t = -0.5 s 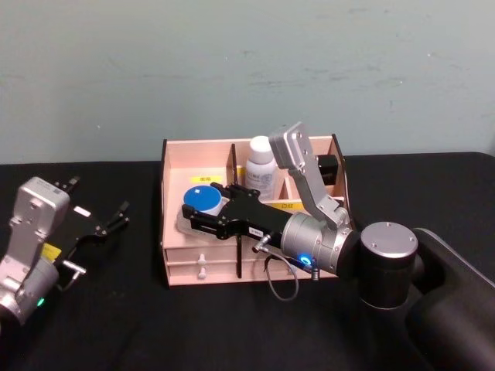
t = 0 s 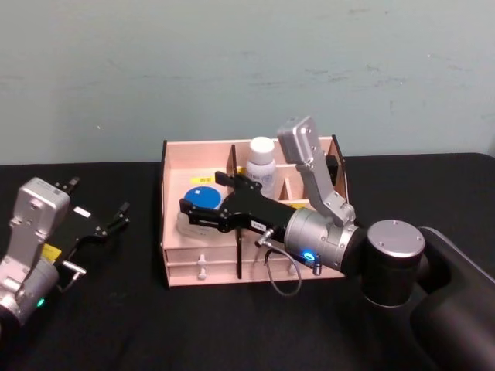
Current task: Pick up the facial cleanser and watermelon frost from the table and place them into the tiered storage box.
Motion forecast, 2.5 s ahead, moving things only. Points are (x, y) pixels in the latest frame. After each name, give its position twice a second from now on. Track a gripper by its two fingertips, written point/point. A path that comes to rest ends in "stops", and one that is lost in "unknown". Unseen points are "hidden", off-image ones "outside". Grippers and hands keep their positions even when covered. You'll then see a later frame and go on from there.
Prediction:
robot's right gripper: (185, 202)/(219, 175) (188, 180)/(222, 149) (248, 217)/(279, 176) (336, 233)/(370, 198) (296, 269)/(332, 230) (282, 271)/(318, 231)

